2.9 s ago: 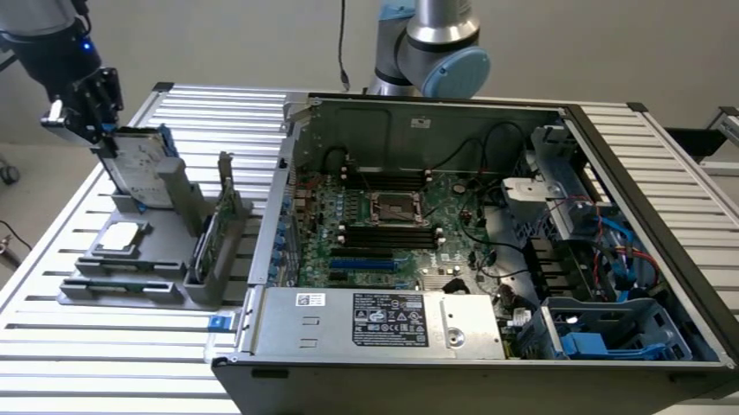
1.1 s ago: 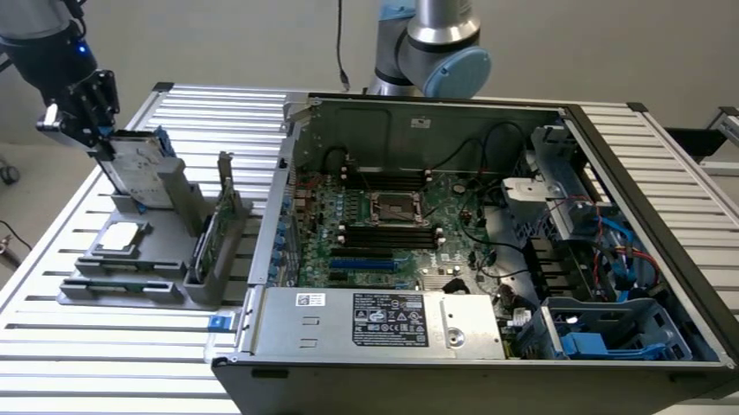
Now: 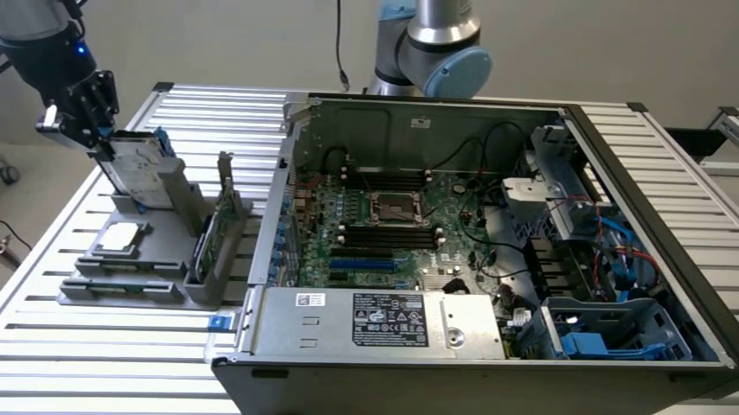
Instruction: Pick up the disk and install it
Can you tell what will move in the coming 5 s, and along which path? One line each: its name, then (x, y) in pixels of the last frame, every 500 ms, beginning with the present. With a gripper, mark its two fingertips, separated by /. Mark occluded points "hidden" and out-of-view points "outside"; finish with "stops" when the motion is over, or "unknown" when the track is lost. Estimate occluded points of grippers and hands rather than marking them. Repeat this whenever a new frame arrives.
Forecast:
hard disk in blue caddy: (142, 169) (142, 169) (142, 169) (142, 168) (137, 159) (132, 149) (126, 140) (121, 131) (117, 119) (113, 105) (110, 91)
gripper: (116, 151)/(110, 162) (116, 151)/(110, 162) (116, 151)/(110, 162) (116, 150)/(109, 160) (114, 146)/(107, 157) (109, 137)/(101, 148) (101, 125)/(94, 135) (93, 112)/(85, 122) (85, 98)/(76, 109) (79, 84)/(70, 95) (76, 68)/(66, 79)

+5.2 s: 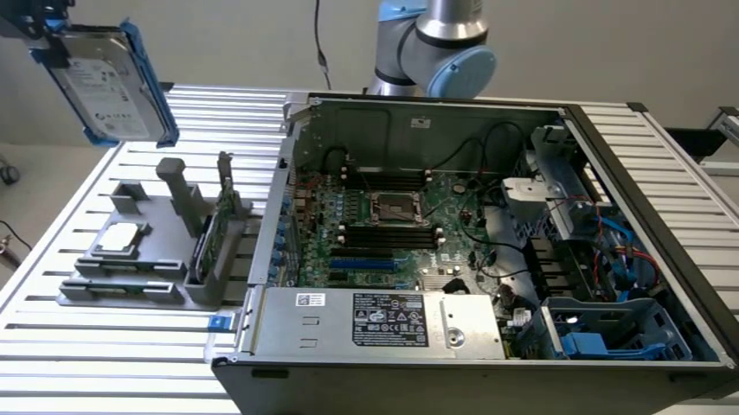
hard disk in blue caddy: (109, 85) (113, 76) (118, 67) (128, 61) (141, 58) (158, 56) (175, 56) (193, 56) (210, 57) (227, 57) (242, 59)
gripper: (75, 61)/(65, 72) (77, 46)/(66, 57) (83, 36)/(73, 47) (94, 31)/(84, 42) (107, 27)/(97, 38) (123, 24)/(113, 35) (140, 21)/(131, 32) (158, 18)/(149, 30) (175, 17)/(167, 28) (193, 17)/(186, 29) (208, 21)/(202, 34)

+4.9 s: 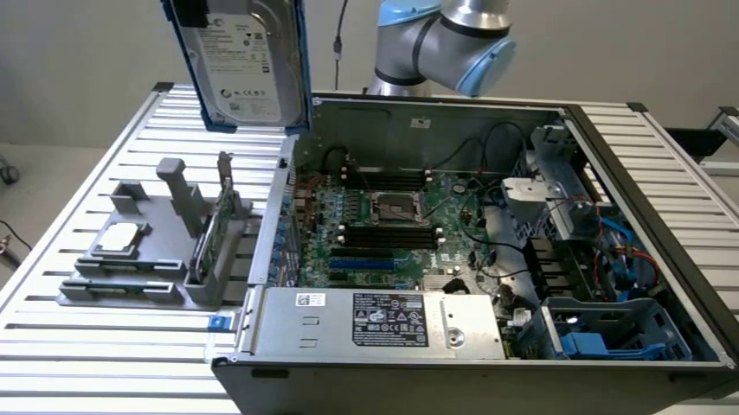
hard disk in blue caddy: (241, 58) (246, 64) (256, 71) (268, 77) (291, 83) (318, 89) (346, 95) (375, 101) (406, 107) (438, 113) (469, 119)
gripper: (206, 20)/(199, 33) (212, 26)/(206, 39) (218, 33)/(211, 47) (231, 42)/(225, 56) (252, 49)/(246, 65) (280, 55)/(276, 71) (308, 61)/(306, 78) (337, 68)/(336, 85) (367, 74)/(368, 92) (398, 81)/(400, 99) (428, 89)/(433, 107)

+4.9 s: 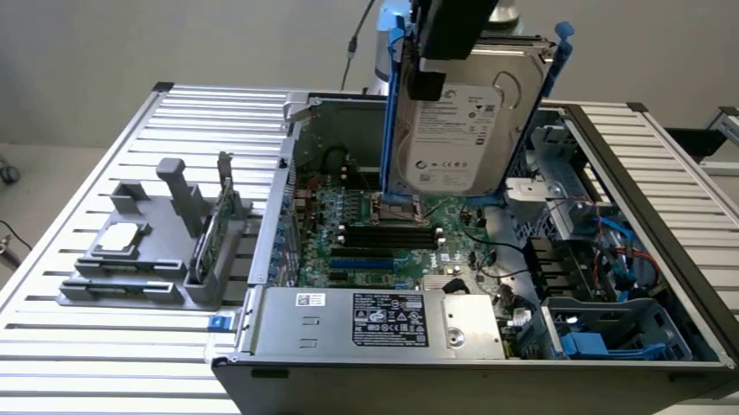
hard disk in blue caddy: (463, 118) (494, 126) (528, 137) (556, 151) (579, 167) (601, 185) (626, 207) (651, 227) (676, 235) (689, 242) (684, 247)
gripper: (422, 87)/(426, 106) (454, 95)/(459, 115) (486, 106)/(493, 126) (514, 119)/(523, 141) (535, 140)/(545, 163) (557, 162)/(569, 187) (584, 182)/(599, 209) (619, 198)/(635, 226) (649, 208)/(667, 236) (660, 216)/(679, 244) (656, 220)/(674, 248)

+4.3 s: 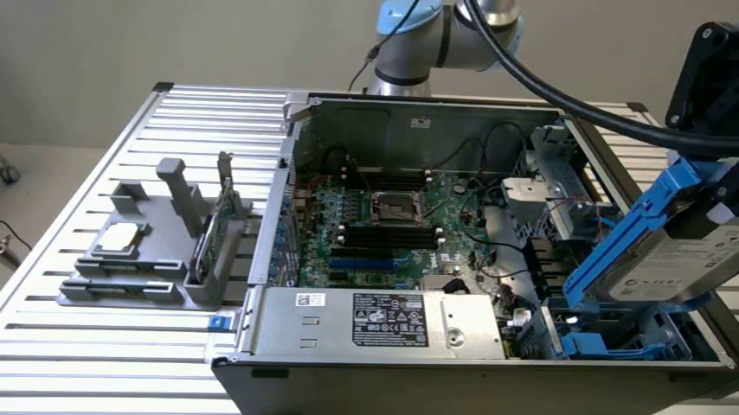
hard disk in blue caddy: (691, 240) (686, 245) (683, 248) (682, 248) (681, 249) (680, 249) (678, 252) (675, 257) (671, 262) (668, 267) (665, 271)
gripper: (661, 212)/(680, 241) (656, 220)/(675, 248) (657, 219)/(675, 247) (655, 220)/(673, 248) (655, 220)/(673, 248) (655, 220)/(673, 248) (653, 222)/(671, 249) (649, 225)/(666, 252) (650, 233)/(667, 261) (649, 237)/(666, 265) (647, 241)/(663, 270)

